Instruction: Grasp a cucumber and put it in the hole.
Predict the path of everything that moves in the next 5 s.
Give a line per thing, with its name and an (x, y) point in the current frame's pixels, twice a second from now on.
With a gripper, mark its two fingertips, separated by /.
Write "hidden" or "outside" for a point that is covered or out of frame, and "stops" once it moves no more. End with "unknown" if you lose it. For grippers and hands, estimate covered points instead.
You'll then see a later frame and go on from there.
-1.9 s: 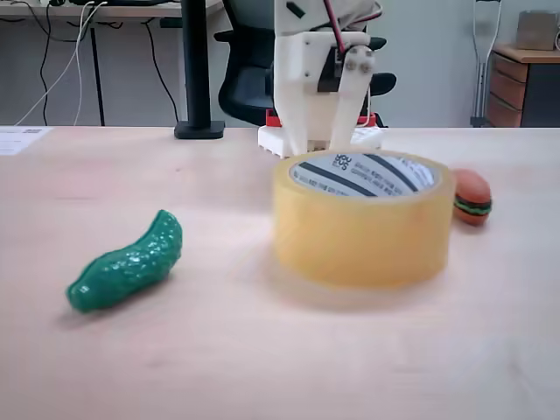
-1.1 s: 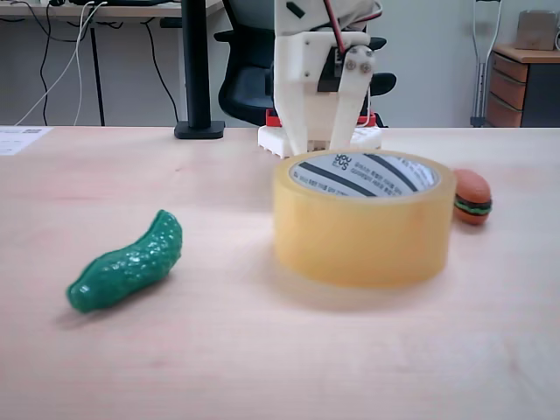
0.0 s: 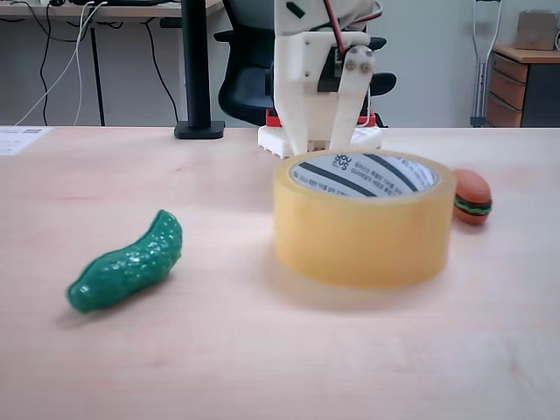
green toy cucumber: (128, 264) (128, 264) (128, 264) (128, 264) (128, 264) (128, 264) (128, 264) (124, 265) (120, 266) (114, 262) (117, 235)
white robot gripper: (305, 178)/(332, 178) (305, 178)/(332, 178) (305, 178)/(332, 178) (301, 170)/(327, 170) (243, 64)/(297, 66) (149, 103)/(269, 102) (85, 209)/(233, 200) (76, 249)/(192, 249) (77, 272)/(151, 284) (78, 279)/(126, 294) (85, 248)/(127, 263)

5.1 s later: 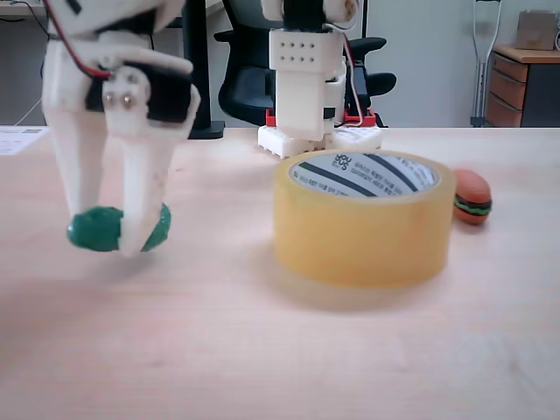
green toy cucumber: (118, 228) (113, 129) (218, 39) (338, 2) (387, 100) (436, 187) (499, 250) (558, 309) stops
white robot gripper: (87, 241)/(128, 255) (84, 134)/(123, 152) (206, 38)/(249, 43) (321, 0)/(369, 0) outside outside outside (374, 48)/(531, 27) (418, 164)/(547, 136) (468, 270)/(558, 236) (539, 329)/(558, 300)

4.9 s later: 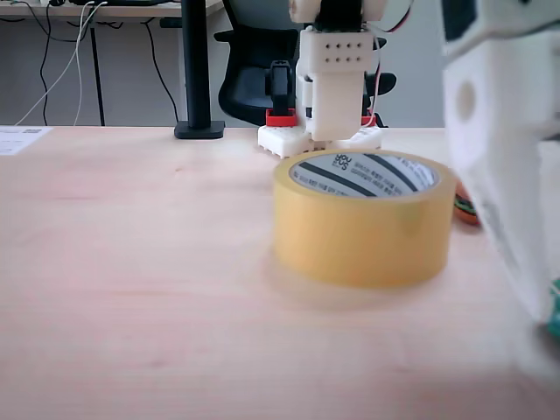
green toy cucumber: (558, 309) (558, 309) (557, 322) (555, 329) (544, 316) (523, 286) (504, 268) stops
white robot gripper: (543, 322)/(558, 293) (525, 359)/(558, 328) (528, 368)/(558, 353) (527, 374)/(558, 369) (506, 332)/(548, 329) (465, 227)/(517, 227) (459, 166)/(542, 167) (450, 155)/(517, 155) (456, 170)/(525, 170) (492, 200)/(558, 188) (479, 236)/(558, 226)

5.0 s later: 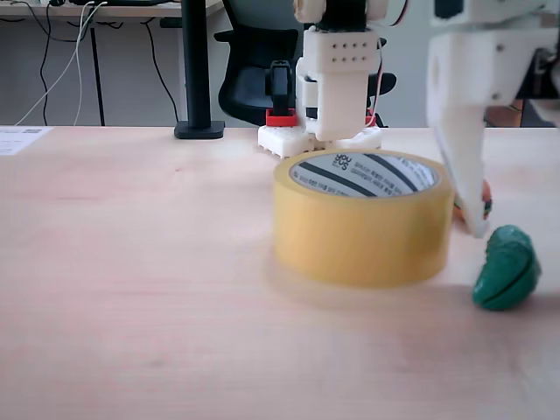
green toy cucumber: (507, 269) (536, 270) (529, 260) (521, 251) (518, 215) (500, 108) (367, 27) (326, 73) (353, 215) stops
white robot gripper: (479, 236)/(558, 226) (487, 269)/(558, 262) (490, 276)/(553, 272) (494, 284)/(546, 282) (492, 252)/(540, 252) (476, 151)/(524, 151) (358, 74)/(406, 71) (317, 84)/(382, 84) (333, 97)/(471, 89) (330, 93)/(442, 87) (328, 88)/(413, 85)

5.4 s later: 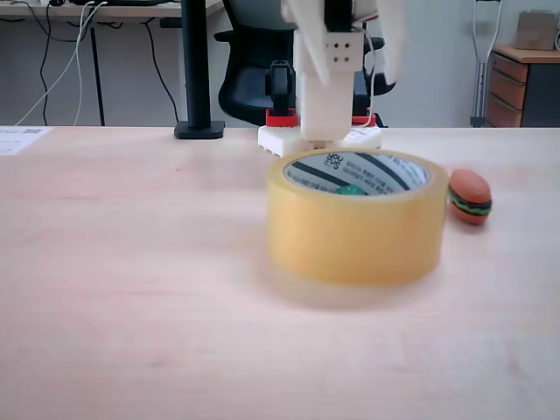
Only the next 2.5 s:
white robot gripper: (326, 85)/(389, 84) (324, 104)/(377, 105) (314, 138)/(337, 136) (311, 156)/(330, 153) (310, 168)/(333, 167) (309, 176)/(334, 175)

